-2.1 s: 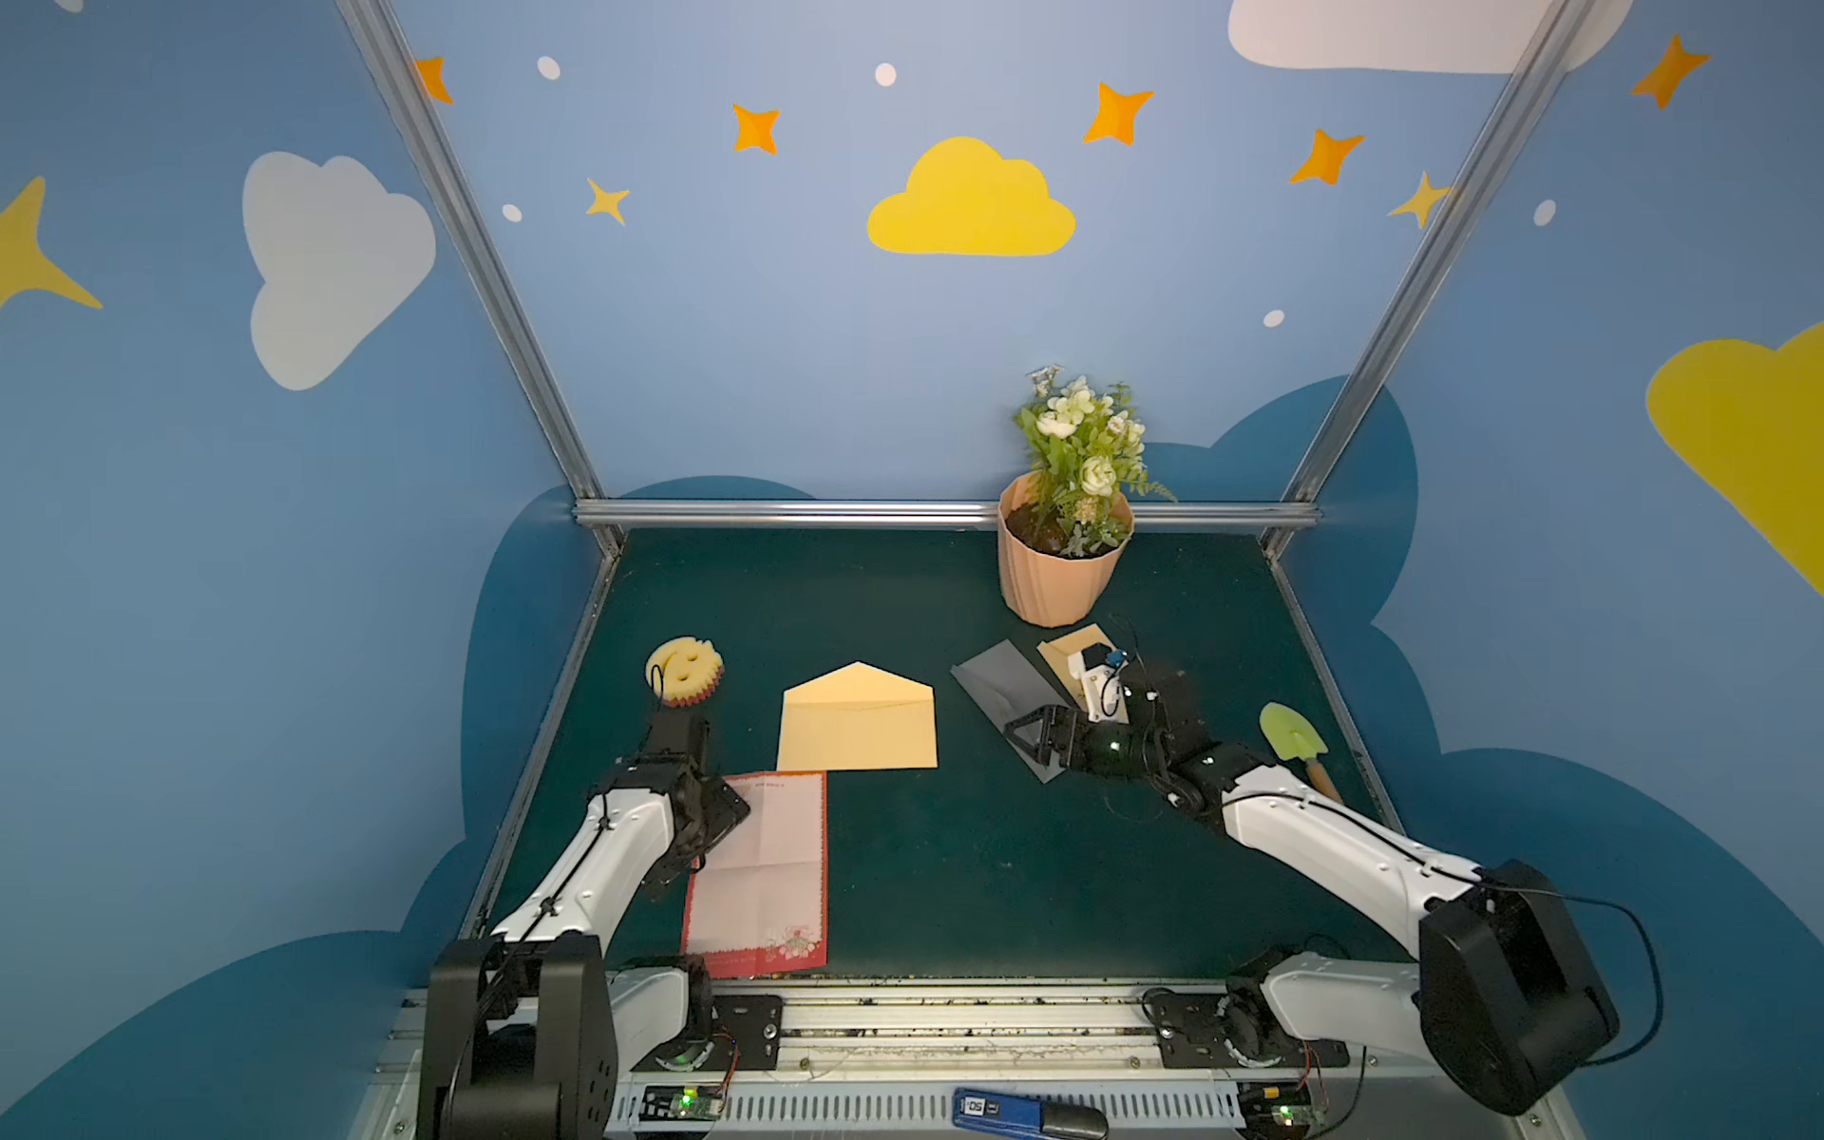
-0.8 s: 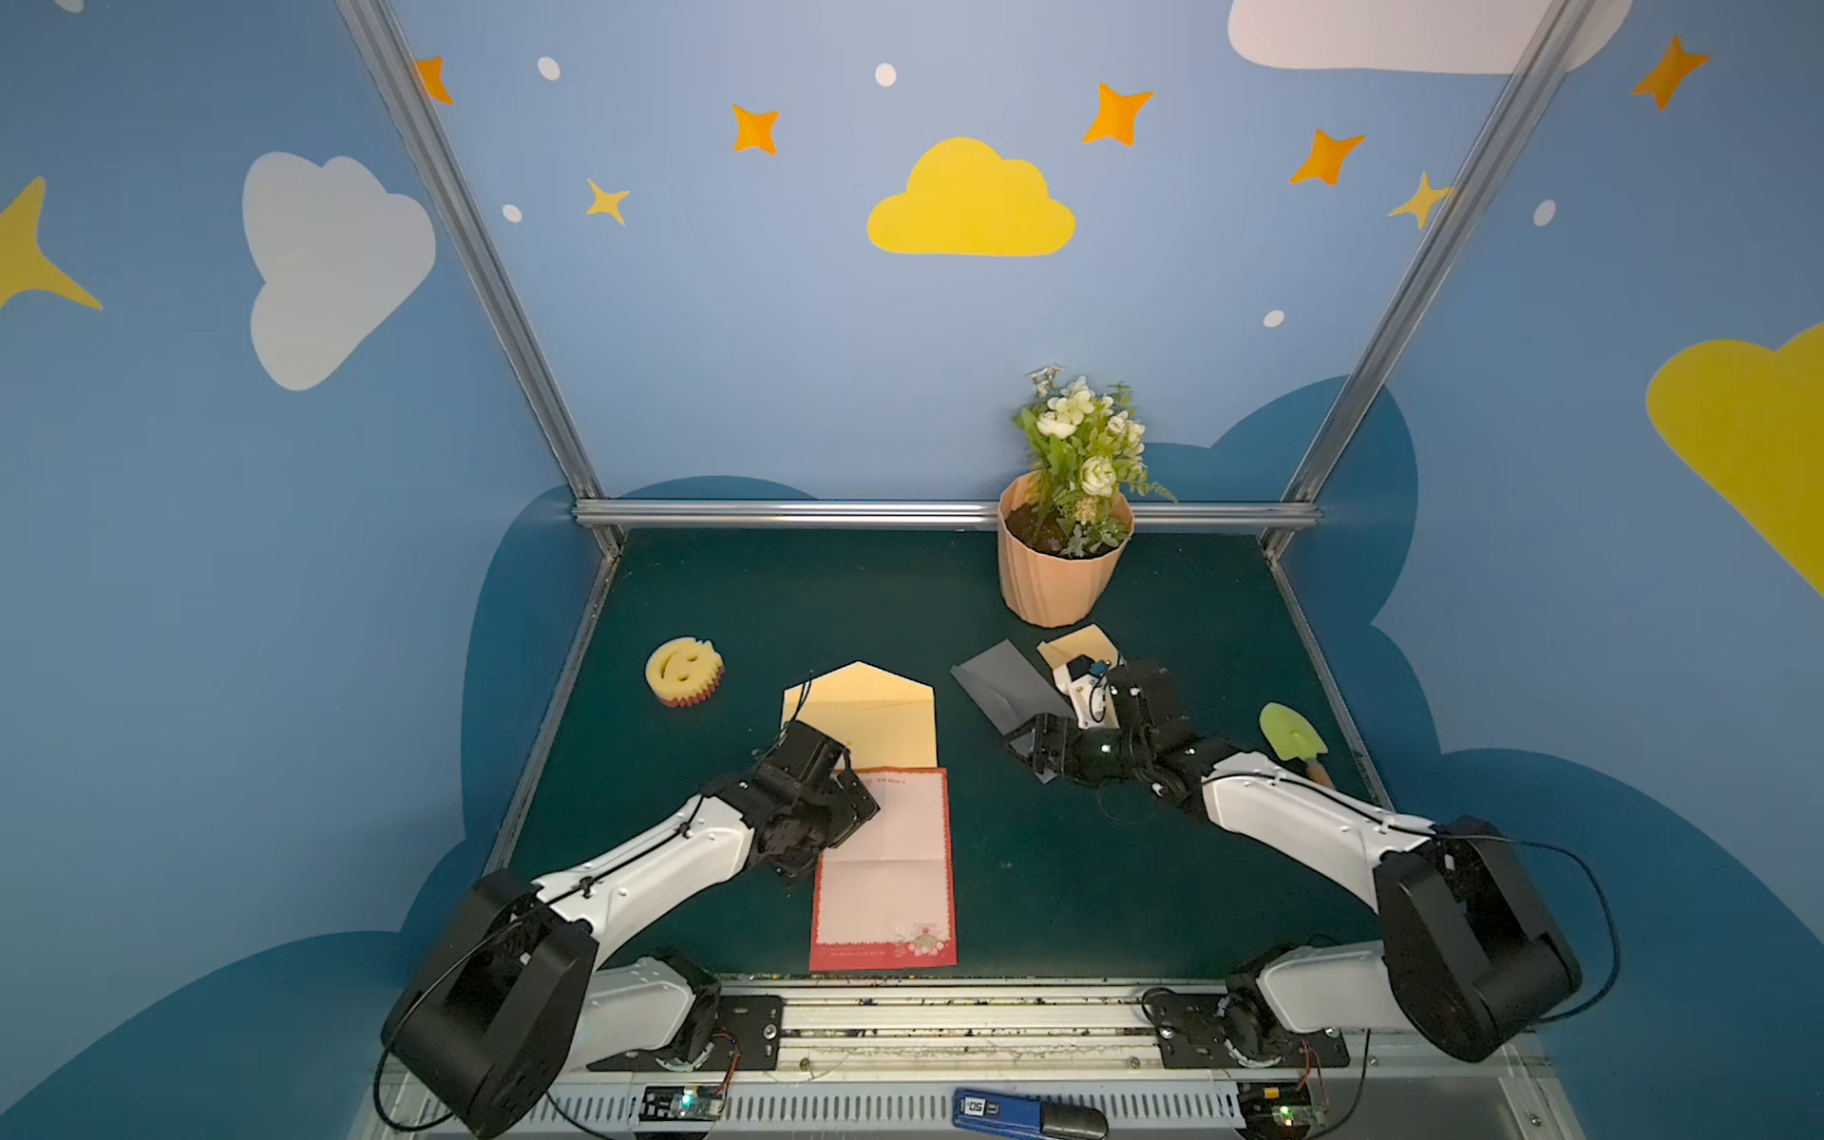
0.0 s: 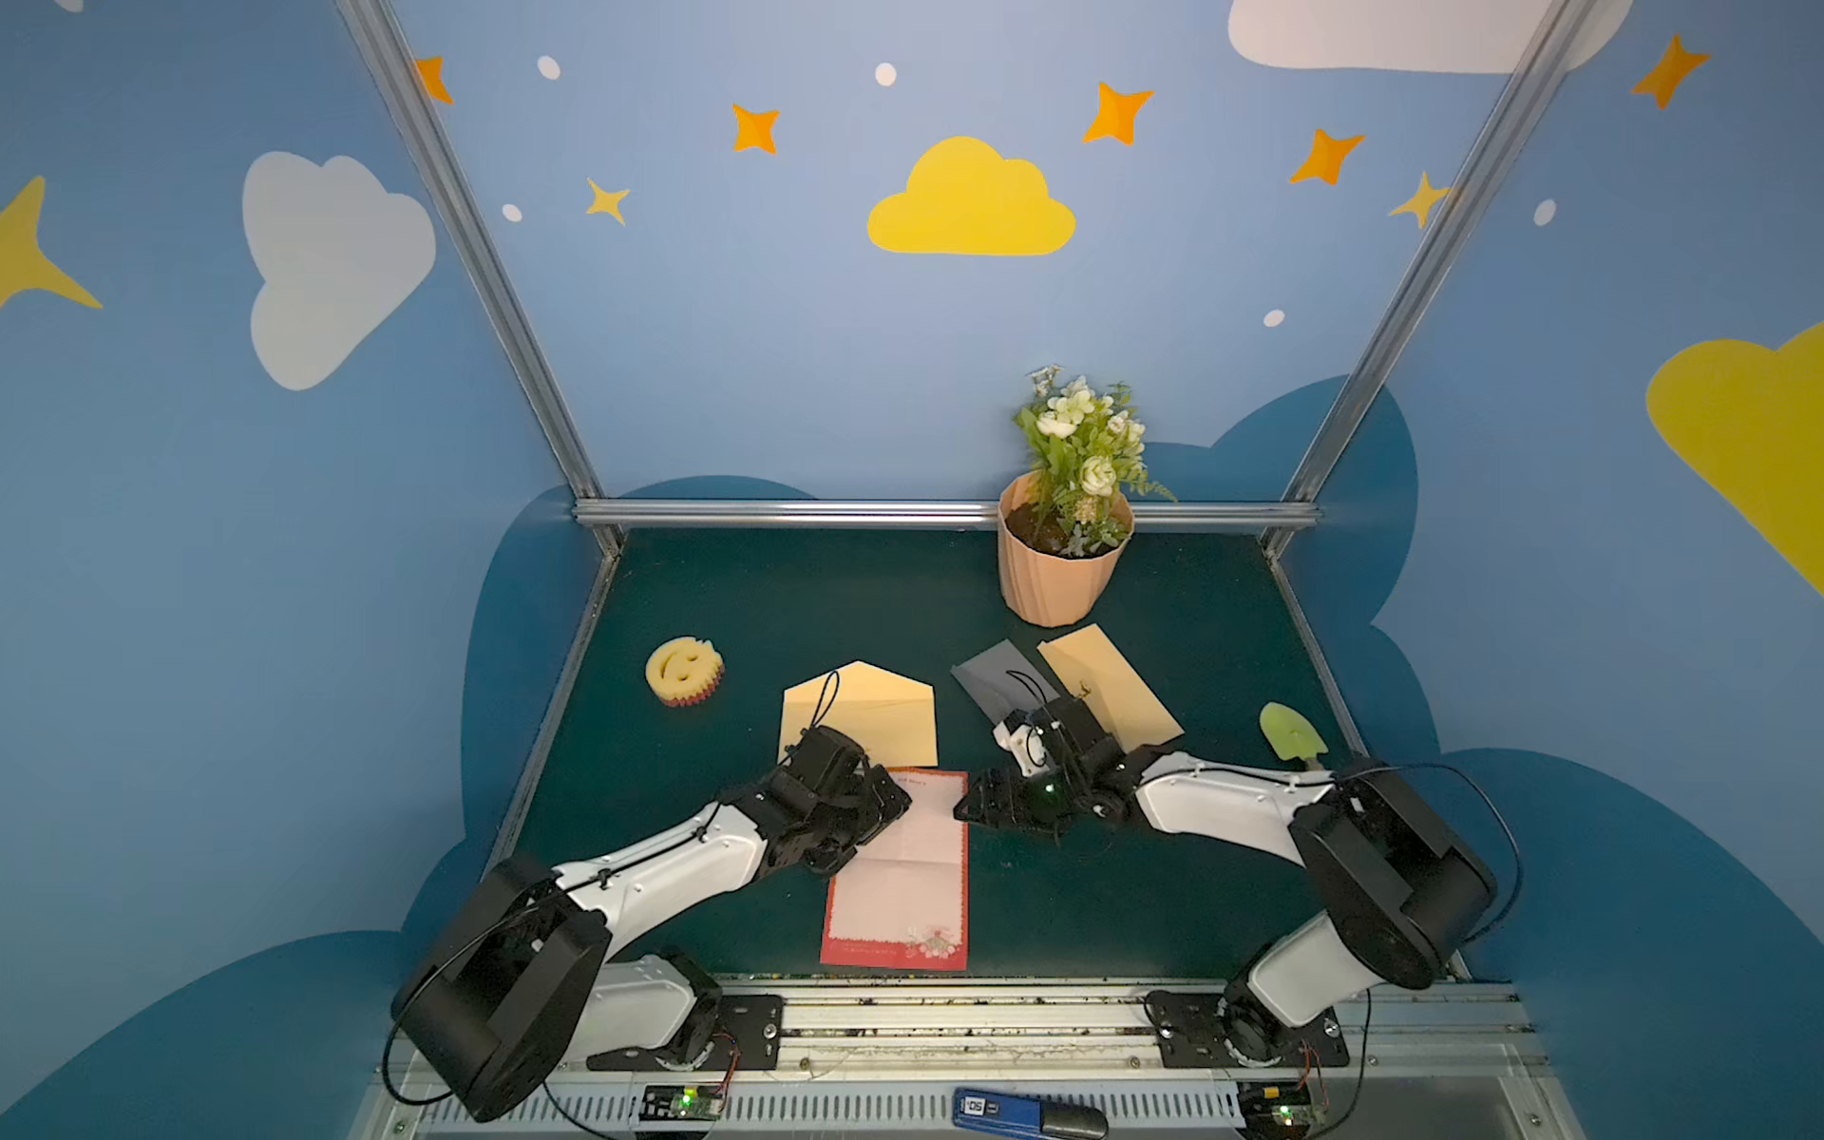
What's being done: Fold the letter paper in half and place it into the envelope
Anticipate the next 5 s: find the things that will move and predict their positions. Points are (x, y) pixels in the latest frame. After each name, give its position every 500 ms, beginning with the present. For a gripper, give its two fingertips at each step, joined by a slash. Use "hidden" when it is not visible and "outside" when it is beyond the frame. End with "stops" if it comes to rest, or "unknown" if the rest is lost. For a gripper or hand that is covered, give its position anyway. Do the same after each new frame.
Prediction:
red-bordered letter paper: (898, 866) (898, 866) (911, 858) (952, 837) (964, 817) (952, 812) (952, 812) (952, 811) (947, 802) (929, 771) (913, 750)
robot's left gripper: (855, 848)/(907, 803) (803, 874)/(863, 831) (843, 878)/(897, 836) (891, 874)/(945, 835) (904, 836)/(956, 801) (821, 802)/(874, 764) (844, 792)/(895, 761) (891, 743)/(936, 716) (909, 756)/(951, 729) (910, 731)/(946, 699) (870, 692)/(899, 655)
robot's right gripper: (956, 815)/(998, 823) (938, 806)/(980, 815) (915, 782)/(954, 791) (915, 709)/(954, 715) (967, 737)/(1010, 739) (987, 840)/(1036, 846) (1010, 866)/(1051, 877) (1000, 859)/(1036, 872) (995, 829)/(1027, 842) (976, 775)/(1008, 787) (954, 742)/(985, 754)

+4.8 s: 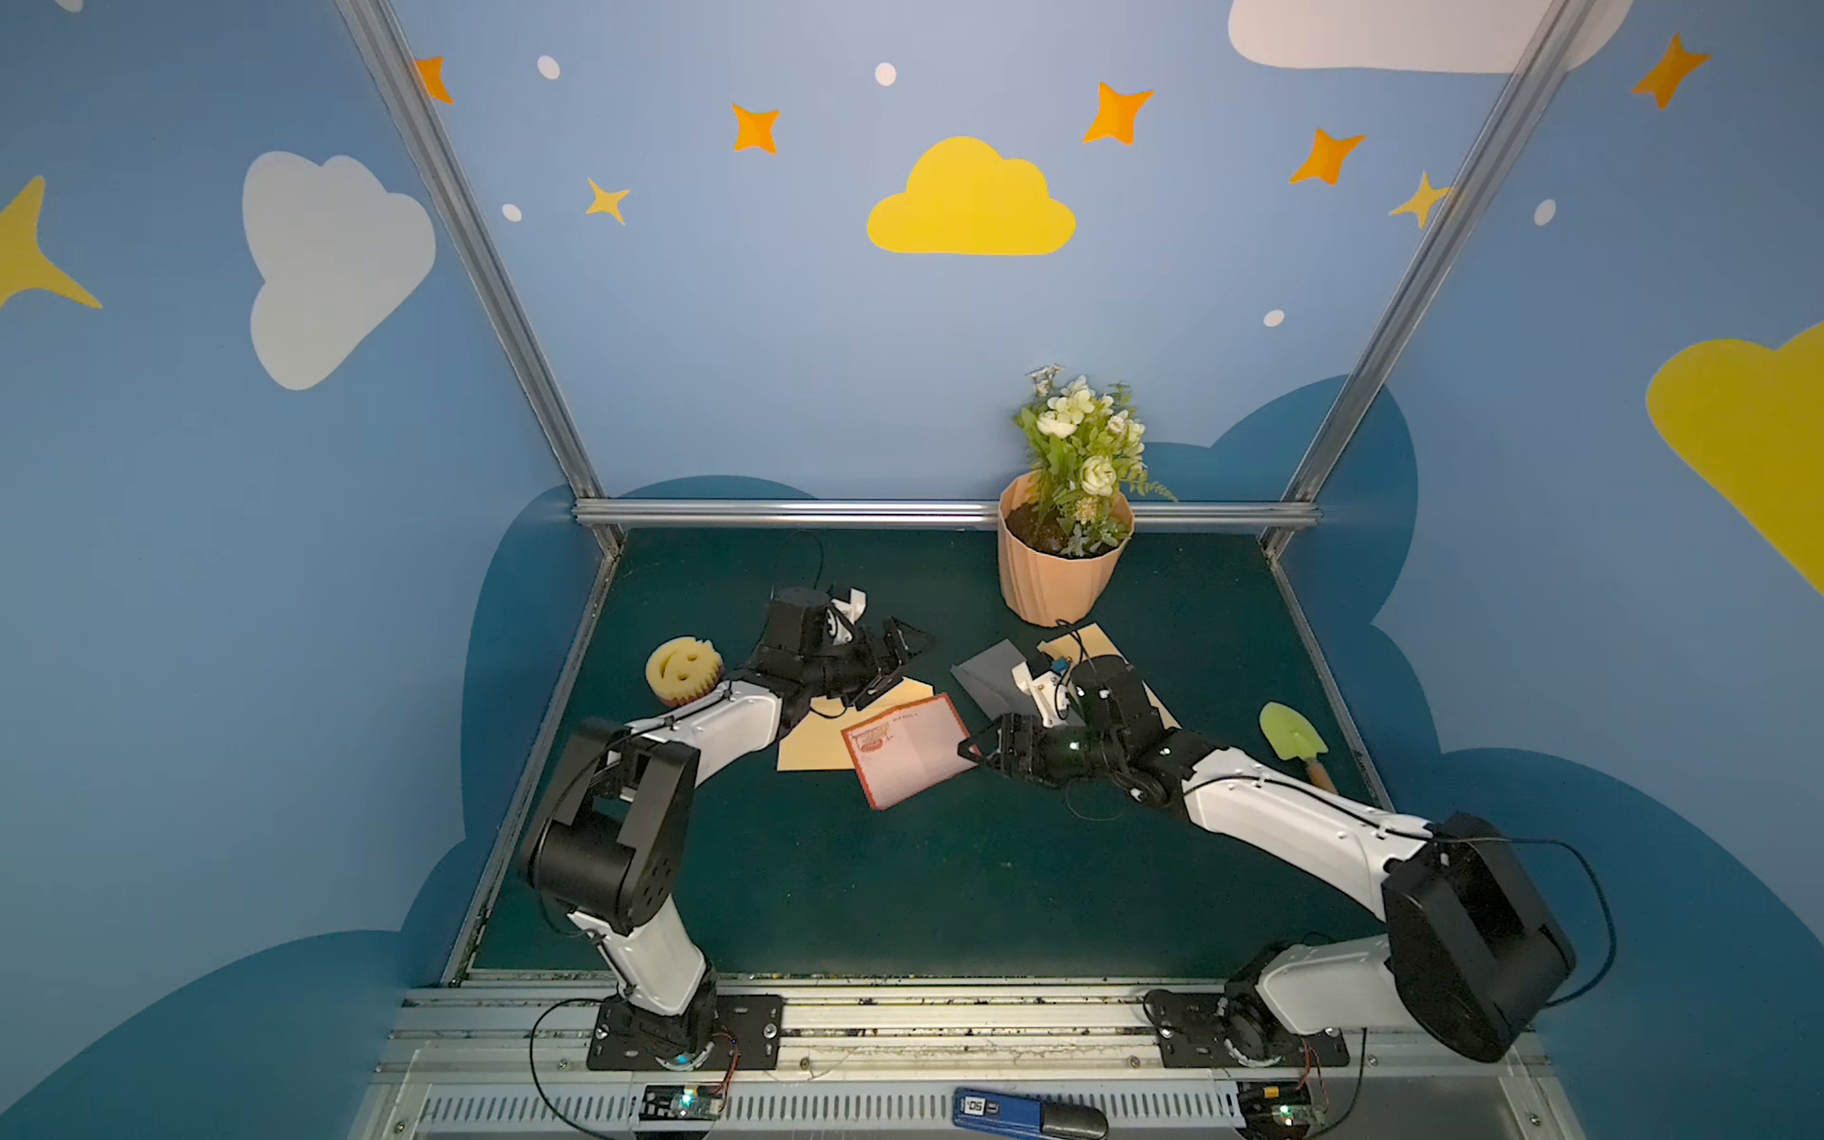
robot's left gripper: (901, 673)/(934, 642) (848, 666)/(881, 632) (824, 710)/(864, 677) (884, 738)/(927, 708) (892, 760)/(934, 727) (894, 757)/(934, 723) (895, 758)/(934, 725) (893, 758)/(931, 724) (895, 759)/(932, 725) (897, 759)/(933, 724) (907, 764)/(946, 733)
robot's right gripper: (961, 749)/(992, 761) (934, 716)/(966, 728) (909, 725)/(942, 737) (919, 732)/(951, 742) (944, 734)/(974, 744) (961, 752)/(991, 763) (955, 733)/(980, 746) (949, 729)/(966, 740) (962, 744)/(986, 756) (957, 745)/(976, 755) (967, 750)/(992, 759)

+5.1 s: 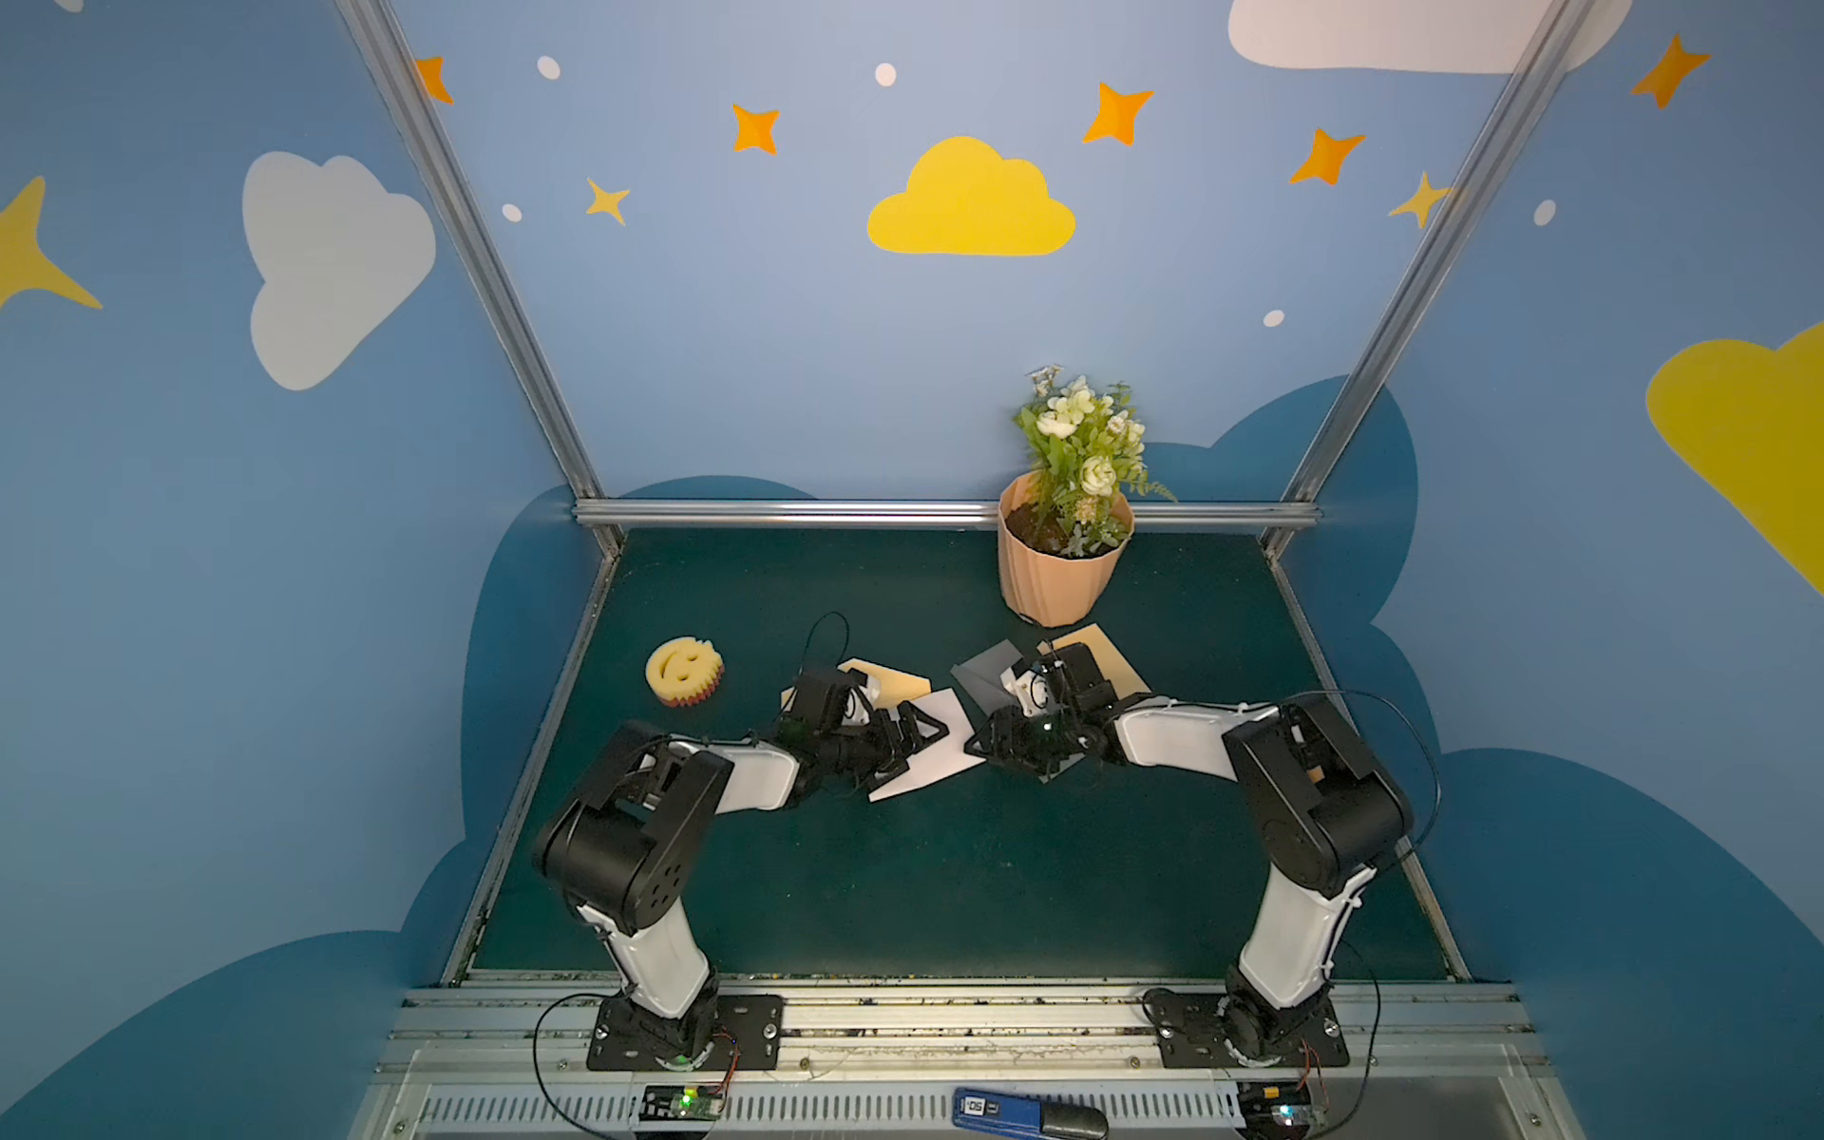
robot's left gripper: (908, 765)/(946, 733) (909, 764)/(947, 733) (904, 746)/(943, 714) (894, 720)/(934, 688) (888, 756)/(928, 722) (890, 754)/(929, 721) (892, 754)/(929, 720) (896, 751)/(932, 719) stops
robot's right gripper: (966, 750)/(988, 759) (969, 756)/(970, 756) (977, 735)/(977, 735) (996, 728)/(1013, 728) (968, 747)/(987, 750) (965, 750)/(986, 756) (957, 745)/(978, 753) (969, 758)/(998, 769) (956, 738)/(982, 755) (948, 721)/(969, 740) (940, 716)/(952, 725)

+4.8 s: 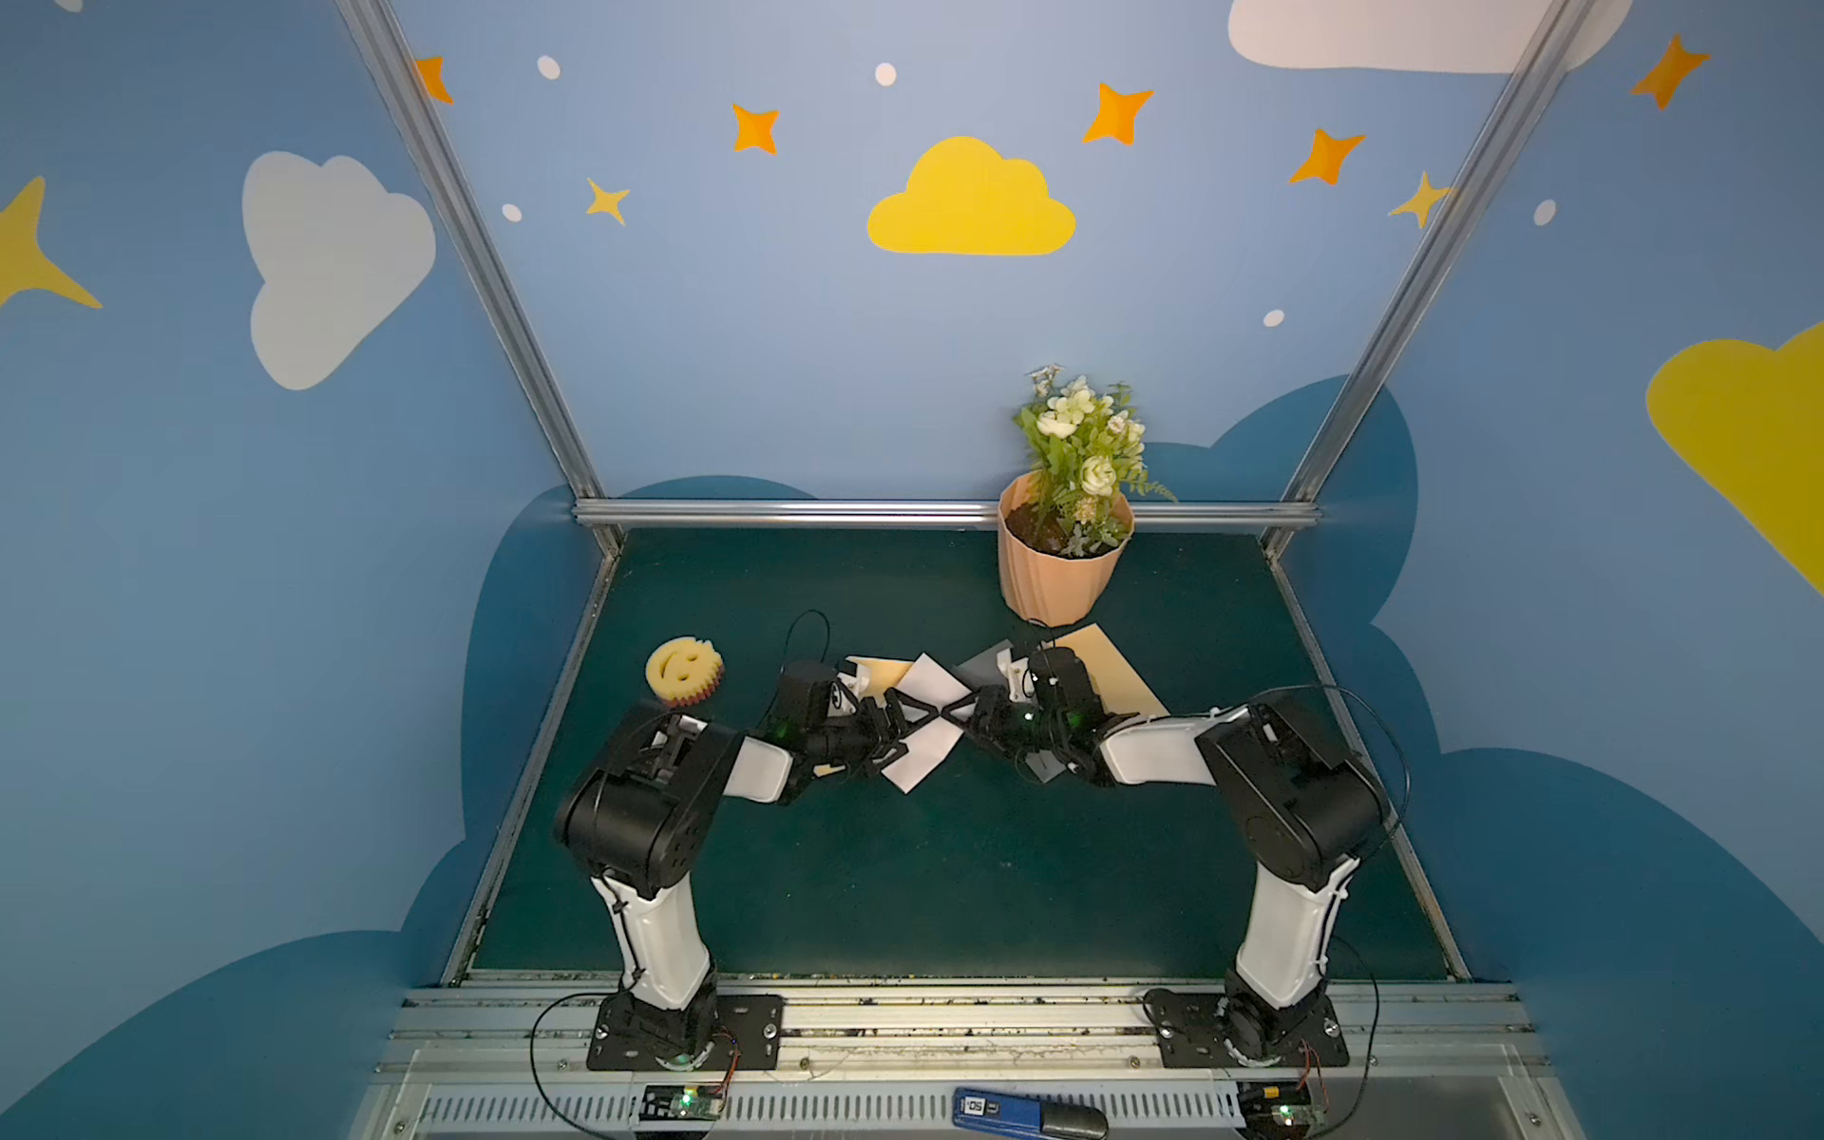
red-bordered letter paper: (923, 724) (923, 727) (1015, 687) (1017, 807) (987, 817) (975, 821) (975, 821) (977, 821) (988, 823) (999, 825) (1006, 826)
robot's left gripper: (906, 749)/(936, 716) (902, 749)/(932, 715) (846, 701)/(887, 667) (812, 734)/(851, 693) (795, 744)/(831, 701) (849, 781)/(891, 753) (890, 817)/(935, 794) (934, 808)/(972, 786) (998, 806)/(1033, 789) (1002, 839)/(1038, 819) (998, 836)/(1030, 813)
robot's right gripper: (942, 713)/(958, 728) (947, 719)/(947, 719) (1025, 686)/(1026, 686) (1005, 788)/(1006, 787) (925, 855)/(961, 833) (1008, 837)/(1021, 836) (1025, 840)/(1034, 841) (1024, 835)/(1032, 836) (1018, 822)/(1025, 824) (1049, 793)/(1057, 797) (1050, 795)/(1054, 798)

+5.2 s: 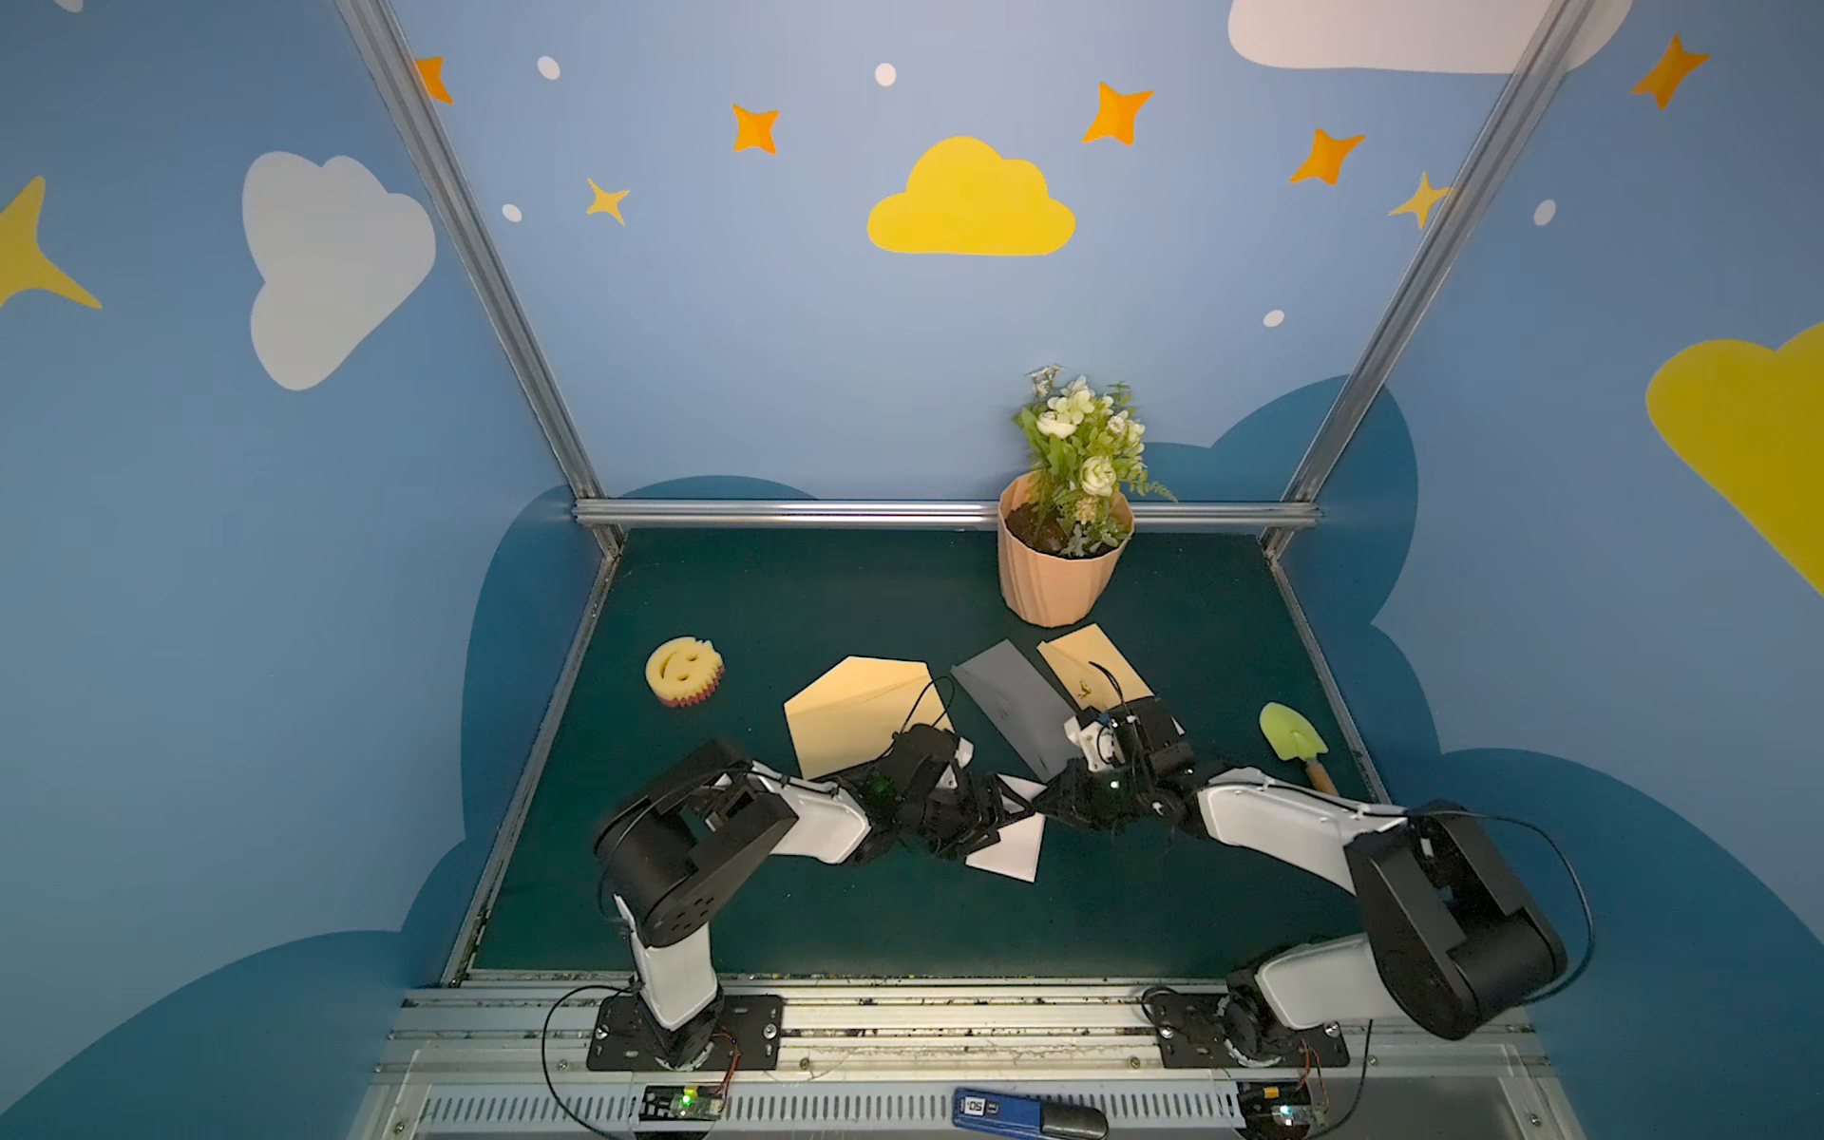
red-bordered letter paper: (1006, 826) (1009, 829) (1009, 829) (1014, 829) (1015, 825) (1020, 807) (1027, 782) (1021, 769) (1020, 758) stops
robot's left gripper: (998, 834)/(1031, 811) (975, 796)/(1017, 779) (971, 818)/(1012, 804) (985, 827)/(1016, 814) (997, 826)/(1007, 822) (999, 810)/(1000, 809) (1016, 773)/(1016, 773) (1004, 770)/(1004, 770) (1000, 757)/(1001, 757) stops
robot's right gripper: (1034, 804)/(1038, 806) (1032, 813)/(1036, 815) (1030, 814)/(1033, 815) (1025, 810)/(1027, 811) (1024, 809)/(1027, 811) (1044, 759)/(1063, 767) (1051, 761)/(1073, 771) (1042, 753)/(1053, 761) (1022, 766)/(1029, 774) (1014, 765)/(1017, 769) (1010, 760)/(1013, 765)

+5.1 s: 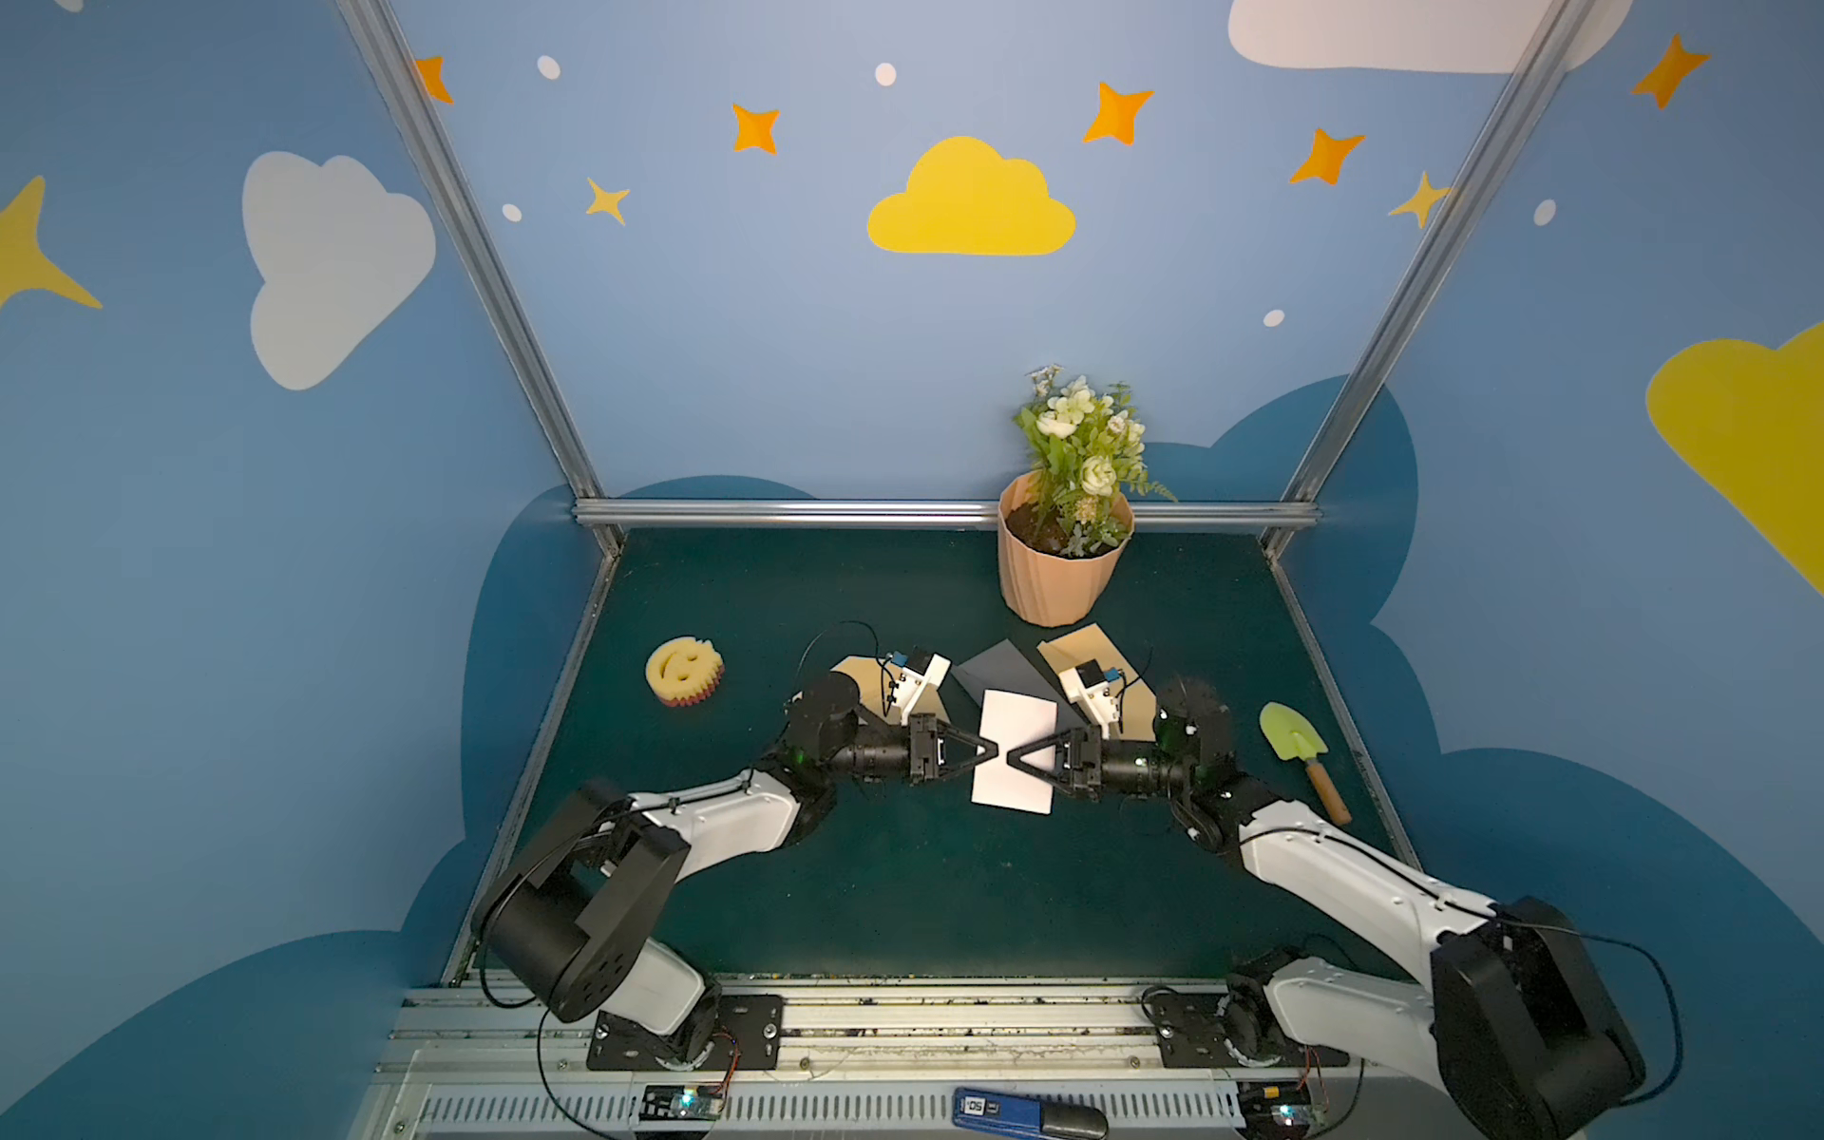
red-bordered letter paper: (1015, 752) (1026, 747) (1061, 750) (1063, 750) (1063, 752) (1063, 752) (1063, 750) (1066, 751) (1086, 737) (1061, 732) (995, 744)
yellow open envelope: (869, 715) (869, 715) (869, 715) (869, 715) (870, 718) (876, 728) (882, 732) (888, 723) (888, 666) (939, 703) (946, 750)
robot's left gripper: (997, 752)/(997, 751) (958, 743)/(980, 730) (826, 689)/(880, 681) (815, 647)/(857, 659) (816, 670)/(852, 679) (822, 707)/(850, 711) (825, 722)/(852, 723) (843, 719)/(844, 720) (869, 655)/(870, 656) (906, 689)/(907, 691) (922, 729)/(922, 731)
robot's right gripper: (1008, 759)/(1011, 764) (1021, 741)/(1022, 741) (1054, 754)/(1054, 754) (1054, 754)/(1055, 754) (1054, 754)/(1054, 754) (1054, 755)/(1054, 755) (1054, 753)/(1054, 753) (1057, 756)/(1057, 756) (1085, 742)/(1085, 742) (1053, 748)/(1054, 747) (1002, 754)/(1002, 753)

